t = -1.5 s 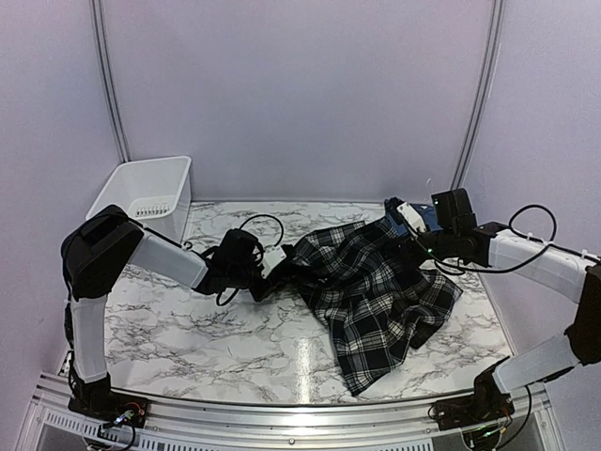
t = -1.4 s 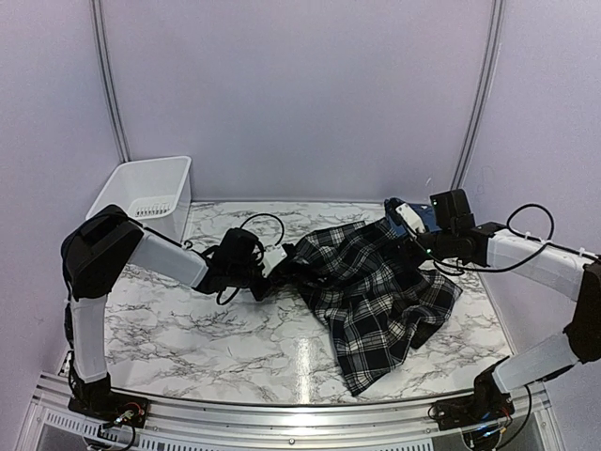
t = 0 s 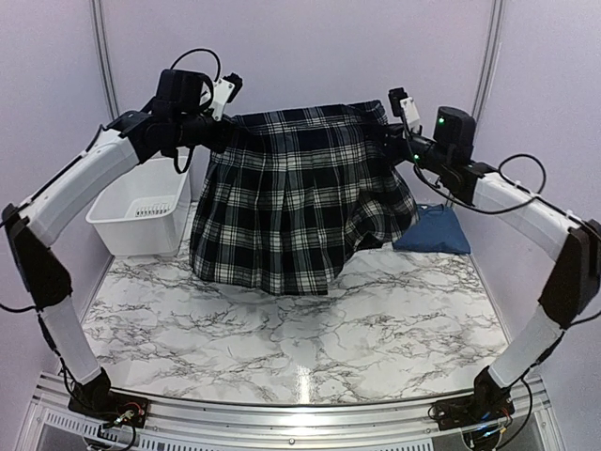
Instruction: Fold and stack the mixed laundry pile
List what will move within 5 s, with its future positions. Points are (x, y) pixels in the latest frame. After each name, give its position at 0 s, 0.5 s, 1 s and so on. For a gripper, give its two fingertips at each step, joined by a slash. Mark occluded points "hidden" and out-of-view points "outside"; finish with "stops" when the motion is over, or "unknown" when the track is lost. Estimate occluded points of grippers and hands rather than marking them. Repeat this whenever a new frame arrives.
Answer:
black and white plaid skirt: (295, 195) (293, 194) (291, 193) (305, 199) (295, 222) (273, 273) (265, 290) (263, 293) (262, 292) (268, 215) (277, 140)
robot's left gripper: (230, 126)/(230, 126) (224, 121)/(224, 121) (251, 118)/(251, 118) (250, 123)/(250, 123) (219, 135)/(219, 135) (214, 170)/(214, 170) (218, 181)/(218, 181) (219, 184)/(219, 184) (218, 183)/(218, 183) (214, 140)/(214, 140) (217, 52)/(217, 52)
robot's right gripper: (371, 130)/(371, 130) (352, 106)/(352, 106) (314, 111)/(314, 111) (332, 148)/(332, 148) (368, 179)/(369, 179) (341, 270)/(344, 264) (333, 276)/(341, 273) (302, 301)/(312, 312) (283, 287)/(286, 295) (326, 171)/(326, 171) (378, 70)/(378, 70)

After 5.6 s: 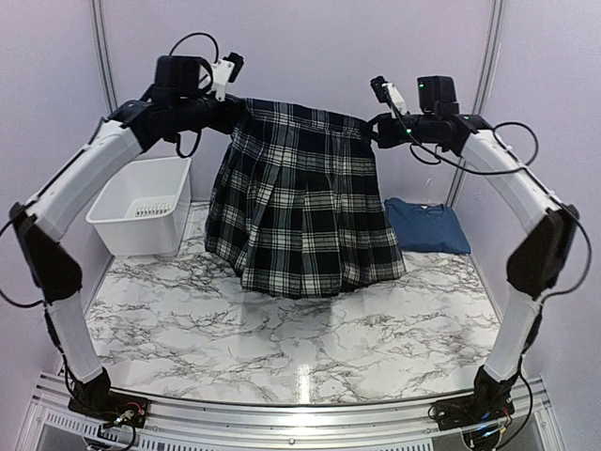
black and white plaid skirt: (300, 205) (300, 165) (288, 252) (286, 260) (286, 260) (286, 260) (288, 256) (287, 264) (292, 276) (296, 281) (298, 288)
robot's left gripper: (240, 107)/(240, 107) (234, 138)/(237, 139) (177, 215)/(209, 238) (236, 257)/(255, 269) (228, 288)/(247, 305) (233, 300)/(241, 310) (233, 277)/(233, 277) (230, 260)/(230, 260) (250, 341)/(253, 347) (211, 228)/(242, 233) (231, 243)/(256, 245)
robot's right gripper: (363, 129)/(363, 129) (366, 138)/(368, 137) (378, 237)/(395, 215) (337, 269)/(347, 262) (322, 296)/(333, 284) (330, 289)/(334, 284) (336, 261)/(336, 261) (339, 252)/(339, 252) (358, 318)/(368, 310) (341, 239)/(361, 234) (304, 293)/(321, 286)

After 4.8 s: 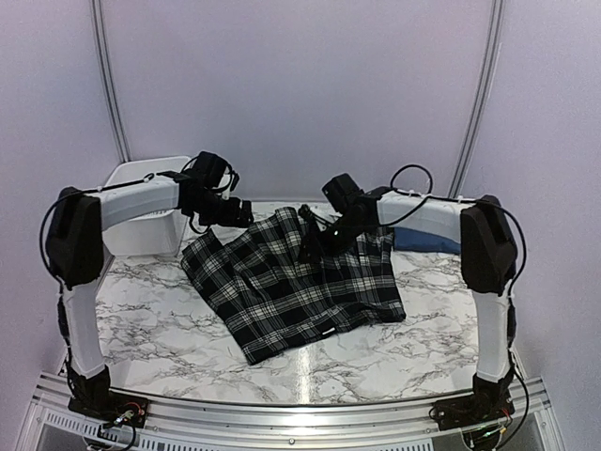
black and white plaid skirt: (296, 282) (300, 296) (352, 314) (353, 314) (348, 308) (340, 304) (342, 312) (337, 311) (305, 305) (286, 298) (285, 295)
robot's left gripper: (223, 220)/(253, 222) (236, 280)/(252, 283) (214, 295)/(241, 295) (261, 295)/(283, 281) (321, 273)/(335, 260) (273, 201)/(293, 194) (294, 253)/(318, 258) (320, 280)/(333, 288) (247, 287)/(259, 290) (236, 264)/(257, 269) (277, 320)/(301, 347)
robot's right gripper: (300, 260)/(319, 254) (325, 301)/(342, 294) (354, 291)/(370, 283) (355, 301)/(369, 295) (351, 297)/(364, 291) (350, 295)/(362, 287) (353, 297)/(368, 290) (381, 297)/(397, 296) (317, 270)/(332, 267) (330, 274)/(344, 271) (333, 310)/(345, 307)

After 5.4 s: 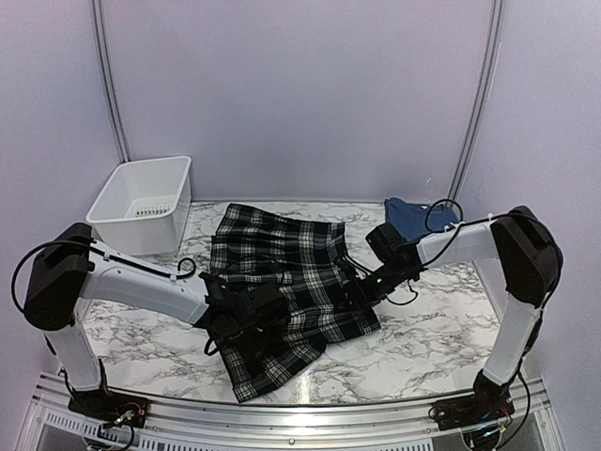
black and white plaid skirt: (284, 293) (303, 294) (303, 296) (302, 299) (297, 308) (292, 316) (288, 314) (287, 305) (275, 312) stops
robot's left gripper: (244, 327)/(257, 342) (220, 273)/(250, 304) (246, 339)/(250, 347) (255, 329)/(269, 372) (269, 341)/(279, 371) (275, 345)/(275, 345) (268, 351)/(268, 351) (278, 304)/(278, 304) (285, 257)/(285, 257) (279, 256)/(283, 266) (235, 228)/(257, 250)
robot's right gripper: (338, 312)/(349, 309) (348, 319)/(359, 317) (329, 323)/(338, 322) (327, 316)/(336, 314) (302, 297)/(312, 296) (287, 326)/(294, 323) (311, 256)/(320, 254) (316, 265)/(328, 260) (298, 300)/(308, 292) (335, 250)/(349, 248) (350, 282)/(363, 283)

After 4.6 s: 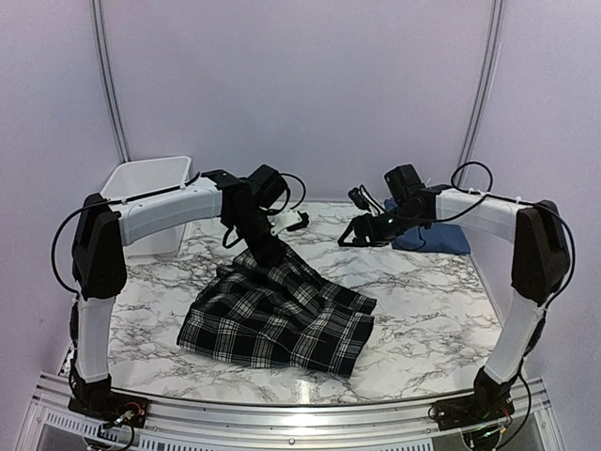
black and white plaid skirt: (273, 314) (273, 312) (273, 312) (273, 308) (271, 296) (273, 292) (277, 291) (280, 290) (279, 291) (274, 281) (273, 280)
robot's left gripper: (268, 245)/(278, 264) (239, 233)/(261, 254) (247, 251)/(271, 258) (265, 265)/(265, 265) (247, 229)/(247, 229) (254, 220)/(254, 220) (227, 227)/(253, 226) (236, 285)/(266, 292) (228, 293)/(259, 298) (237, 237)/(266, 244) (249, 254)/(285, 256)
robot's right gripper: (339, 244)/(353, 244) (348, 299)/(362, 300) (347, 329)/(360, 329) (352, 325)/(352, 325) (350, 290)/(350, 290) (359, 277)/(359, 277) (347, 291)/(347, 291) (334, 246)/(346, 246) (332, 287)/(340, 287) (310, 313)/(320, 313) (331, 300)/(341, 308)

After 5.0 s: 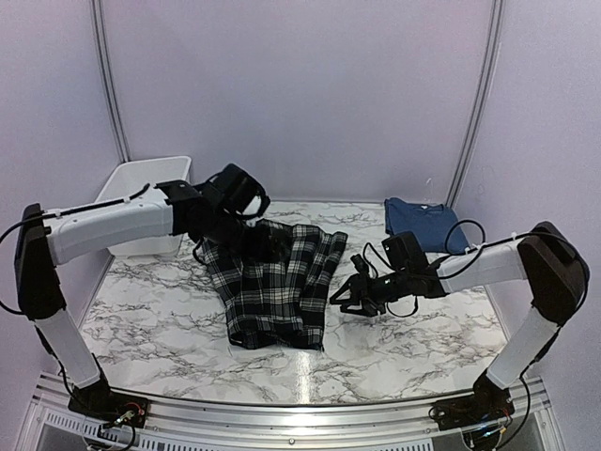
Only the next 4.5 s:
robot's left gripper: (249, 254)/(284, 256) (277, 306)/(308, 309) (281, 310)/(297, 313) (289, 302)/(290, 302) (305, 299)/(305, 299) (316, 311)/(316, 311) (307, 323)/(320, 322) (308, 324)/(328, 323) stops
robot's right gripper: (331, 300)/(341, 308) (320, 308)/(330, 317) (313, 305)/(321, 312) (314, 313)/(314, 313) (313, 313)/(313, 313) (313, 313)/(314, 314) (327, 301)/(333, 308) (323, 247)/(334, 255) (326, 259)/(326, 259) (337, 266)/(337, 266)

